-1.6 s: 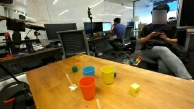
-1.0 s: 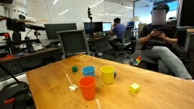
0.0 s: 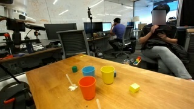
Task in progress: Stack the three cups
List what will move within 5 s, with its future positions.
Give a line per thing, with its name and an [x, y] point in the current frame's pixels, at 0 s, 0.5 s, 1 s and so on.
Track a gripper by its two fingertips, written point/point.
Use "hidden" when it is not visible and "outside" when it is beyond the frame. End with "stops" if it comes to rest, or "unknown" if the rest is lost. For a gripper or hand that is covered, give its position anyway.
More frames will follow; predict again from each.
gripper: [18, 51]/[17, 50] [27, 49]/[27, 47] [42, 42]/[42, 41] [57, 38]/[56, 36] [69, 39]/[67, 37] [79, 44]/[76, 42] [82, 50]/[80, 47] [85, 56]/[83, 52] [85, 64]/[84, 59] [87, 68]/[85, 62] [88, 70]/[87, 66]

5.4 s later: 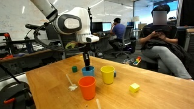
blue cup: [88, 74] [86, 72] [83, 66] [82, 62] [81, 58] [81, 64] [81, 70] [83, 72] [84, 75] [85, 82] [86, 83]
gripper: [88, 70]/[87, 68] [85, 68]/[85, 67] [83, 62]/[82, 62] [82, 54]/[82, 54] [81, 53]/[81, 53] [80, 61]/[80, 60] [83, 63]/[83, 63] [84, 65]/[84, 64] [85, 68]/[85, 67] [85, 72]/[86, 69] [85, 73]/[87, 64]

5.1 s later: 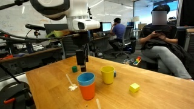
blue cup: [87, 83] [87, 83] [87, 83] [87, 83] [86, 83] [86, 83] [86, 84] [84, 85] [84, 81] [85, 67] [89, 51]
orange cup: [87, 88] [87, 88] [87, 88] [87, 88] [87, 88] [87, 88] [87, 89] [84, 90] [85, 86] [86, 72] [90, 56]
gripper: [84, 72]/[86, 63] [84, 66]/[85, 59] [82, 69]/[83, 61] [82, 74]/[84, 66] [83, 81]/[85, 72] [83, 87]/[84, 77] [84, 88]/[84, 82] [85, 84]/[85, 83] [85, 81]/[85, 80] [85, 68]/[86, 67] [90, 52]/[89, 52]

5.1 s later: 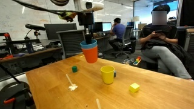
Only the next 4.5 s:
blue cup: [90, 49] [97, 50] [104, 51] [106, 55] [105, 60] [106, 61] [106, 66] [107, 68] stops
orange cup: [90, 53] [97, 54] [104, 55] [106, 59] [105, 64] [106, 65] [107, 70] [107, 72] stops
gripper: [90, 50]/[90, 50] [98, 45]/[98, 45] [105, 49]/[105, 49] [105, 56]/[105, 56] [104, 60]/[104, 60] [104, 61]/[104, 60] [105, 63]/[104, 60] [105, 60]/[104, 55] [91, 45]/[88, 43] [66, 44]/[62, 43]

